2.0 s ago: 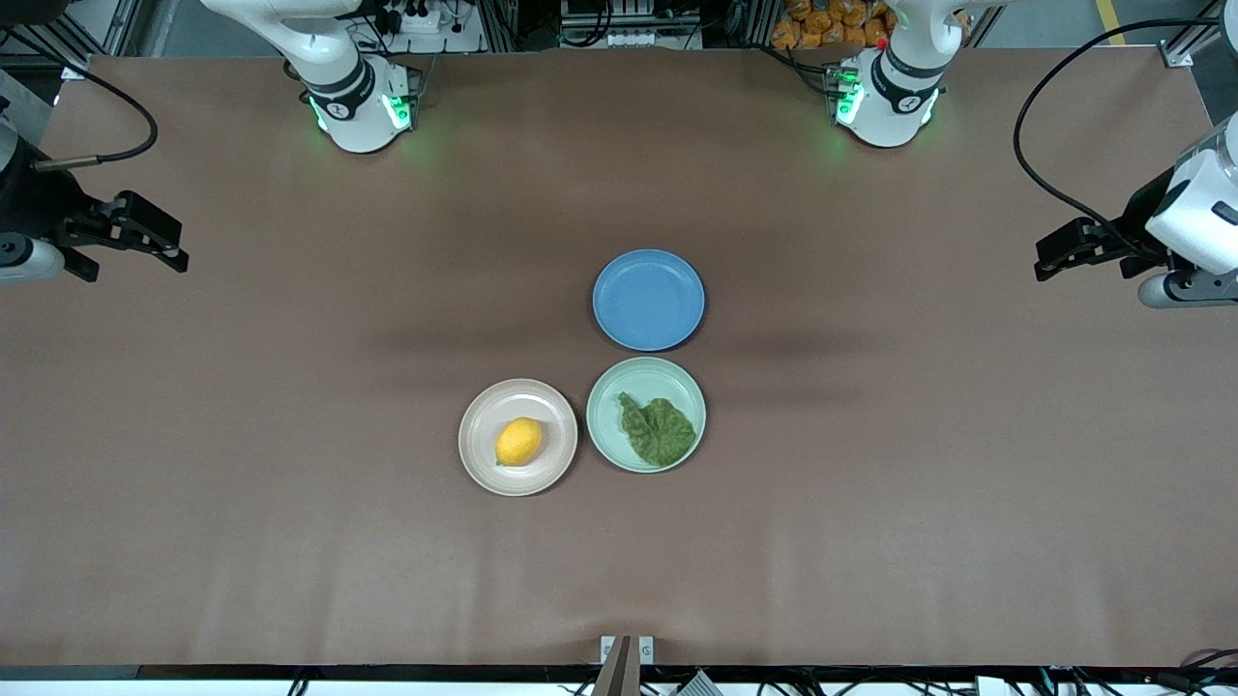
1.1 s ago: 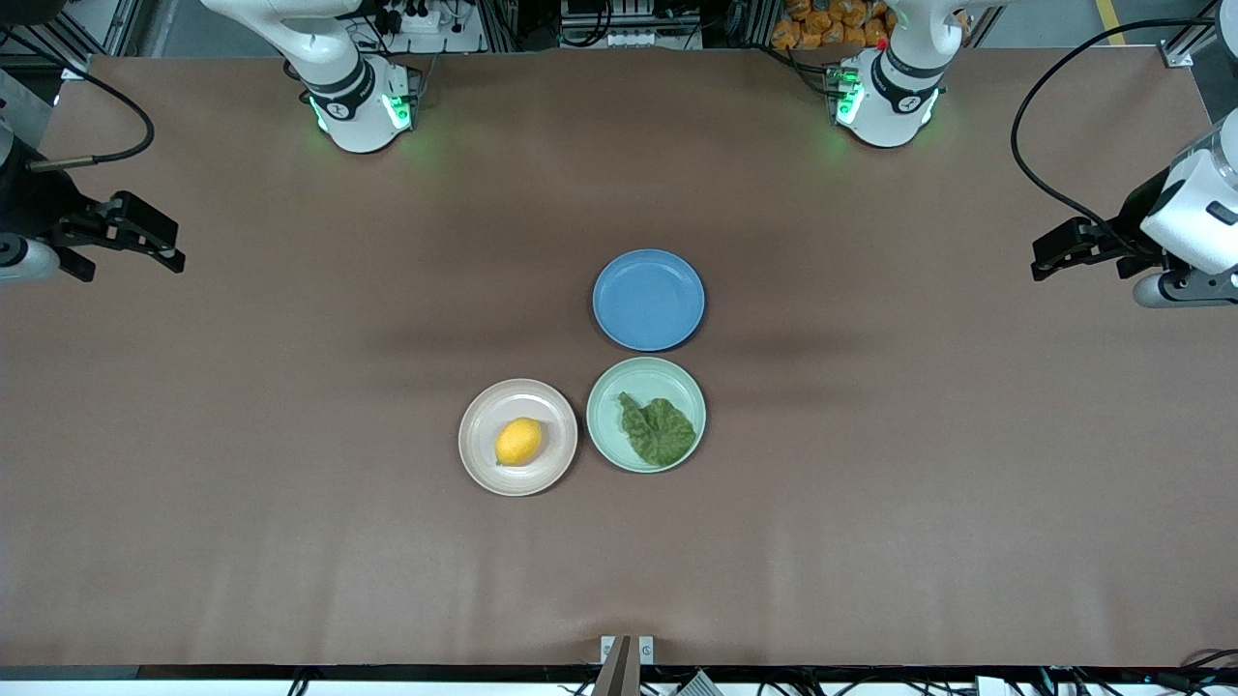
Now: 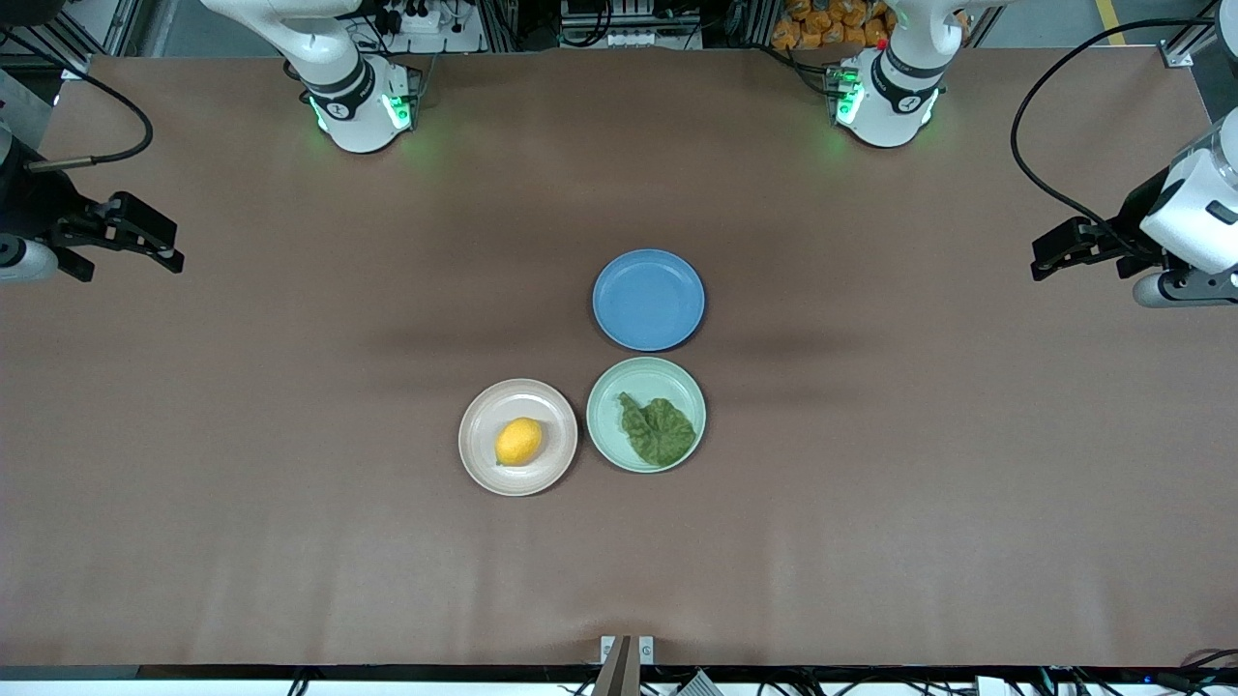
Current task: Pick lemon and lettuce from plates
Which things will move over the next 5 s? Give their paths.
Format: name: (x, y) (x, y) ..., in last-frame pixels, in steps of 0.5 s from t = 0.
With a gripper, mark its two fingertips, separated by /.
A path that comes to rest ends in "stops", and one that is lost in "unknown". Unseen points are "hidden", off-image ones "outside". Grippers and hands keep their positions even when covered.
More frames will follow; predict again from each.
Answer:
robot's left gripper: (1037, 274)/(1116, 271) (1033, 274)/(1111, 271) (1031, 274)/(1110, 271) (1008, 280)/(1086, 279) (959, 299)/(1034, 302) (875, 325)/(945, 330) (811, 337)/(877, 341) (756, 363)/(818, 366) (694, 386)/(752, 388) (634, 402)/(687, 402) (617, 407)/(667, 406)
robot's right gripper: (95, 273)/(178, 265) (99, 274)/(181, 266) (104, 275)/(185, 266) (105, 275)/(186, 266) (109, 276)/(190, 267) (114, 276)/(194, 268) (117, 277)/(196, 269) (119, 278)/(197, 269) (124, 281)/(202, 272) (206, 317)/(278, 310) (311, 360)/(377, 366)

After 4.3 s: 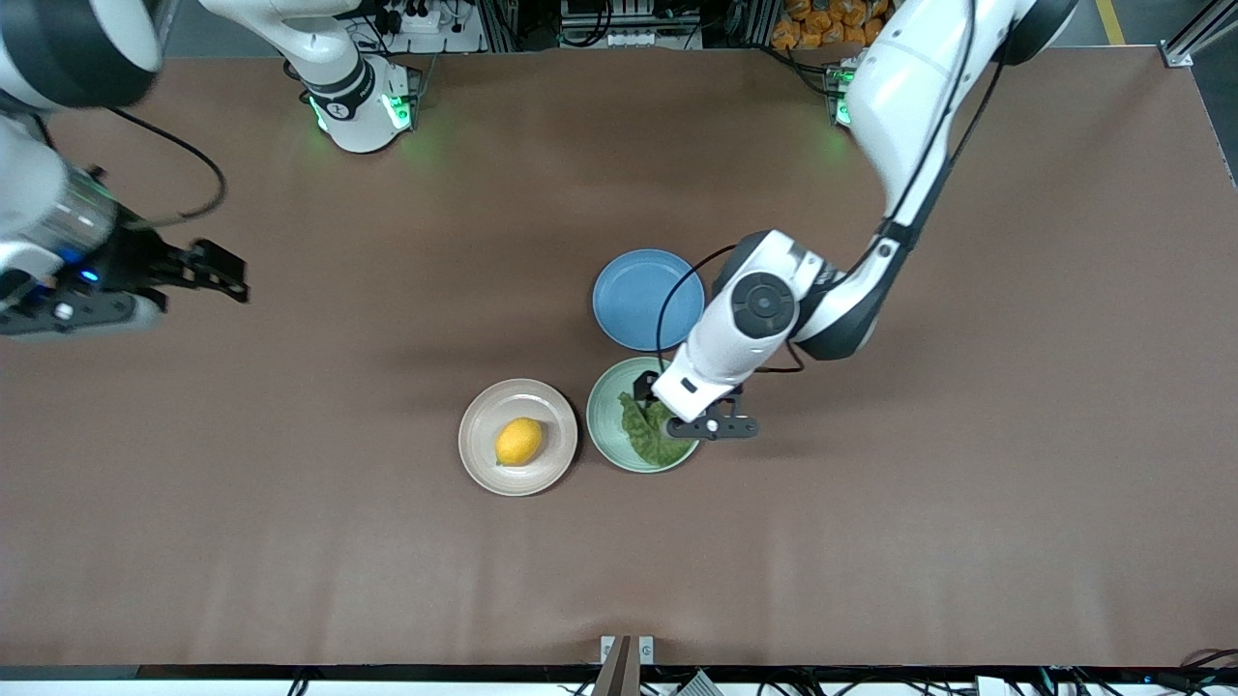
yellow lemon: (518, 441) (518, 441) (518, 441) (518, 441) (515, 442) (513, 443) (511, 444) (511, 445) (462, 445) (402, 445) (349, 445)
green lettuce leaf: (658, 429) (658, 429) (658, 429) (657, 429) (657, 430) (656, 431) (662, 433) (682, 431) (738, 427) (801, 421) (849, 416)
robot's left gripper: (647, 402)/(701, 402) (619, 404)/(669, 404) (618, 414)/(667, 413) (620, 417)/(666, 415) (629, 422)/(655, 419) (642, 422)/(644, 422) (648, 424)/(649, 424) (671, 419)/(672, 419) (708, 418)/(709, 418) (769, 415)/(770, 415) (848, 407)/(850, 406)
robot's right gripper: (168, 304)/(243, 295) (284, 348)/(352, 350) (356, 378)/(415, 394) (407, 401)/(456, 430) (441, 431)/(480, 466) (476, 431)/(511, 467) (486, 424)/(521, 460) (499, 433)/(523, 457) (474, 438)/(502, 461) (407, 447)/(443, 464) (312, 446)/(352, 450)

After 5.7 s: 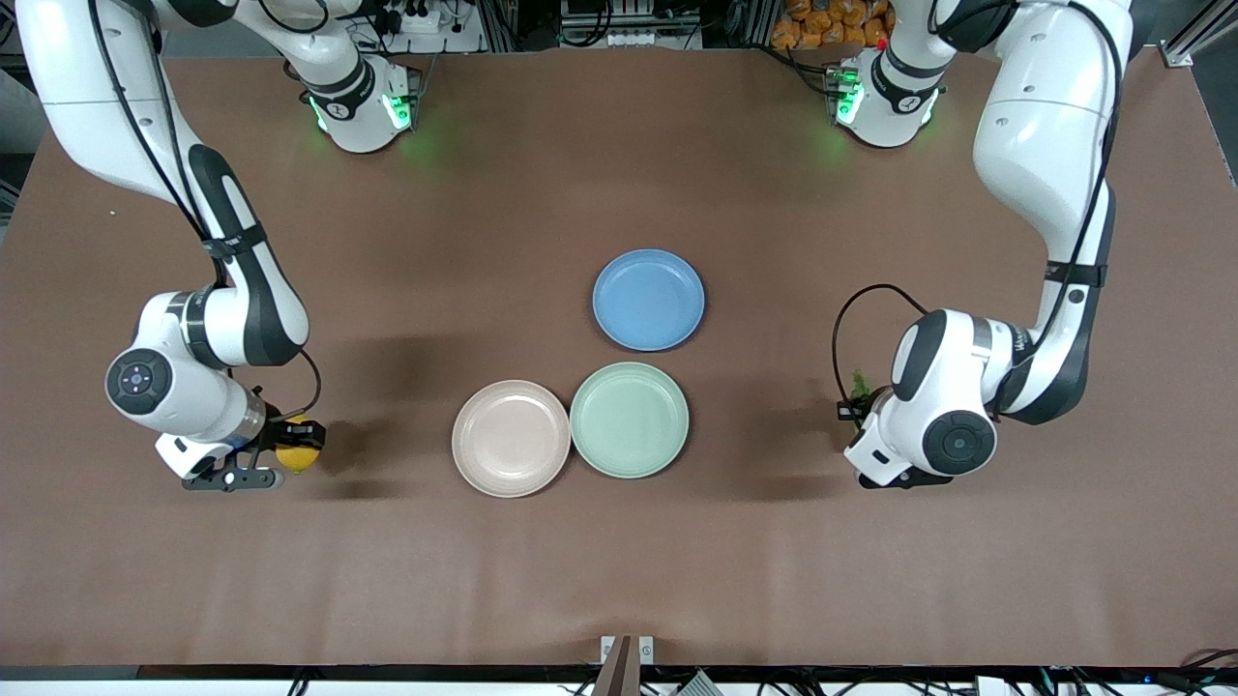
robot's left gripper: (865, 401)/(867, 401) (885, 410)/(887, 409) (869, 415)/(902, 412) (867, 421)/(925, 418) (901, 426)/(961, 426) (928, 429)/(991, 429) (957, 430)/(1020, 425) (1000, 386)/(1073, 381) (1047, 290)/(1129, 286) (1043, 263)/(1124, 260) (1047, 253)/(1128, 251)
robot's right gripper: (277, 446)/(315, 444) (255, 449)/(294, 446) (244, 436)/(298, 434) (255, 408)/(312, 408) (253, 367)/(310, 368) (240, 344)/(300, 345) (204, 314)/(269, 314) (128, 291)/(203, 288) (82, 288)/(164, 280) (70, 282)/(152, 275) (62, 278)/(145, 270)

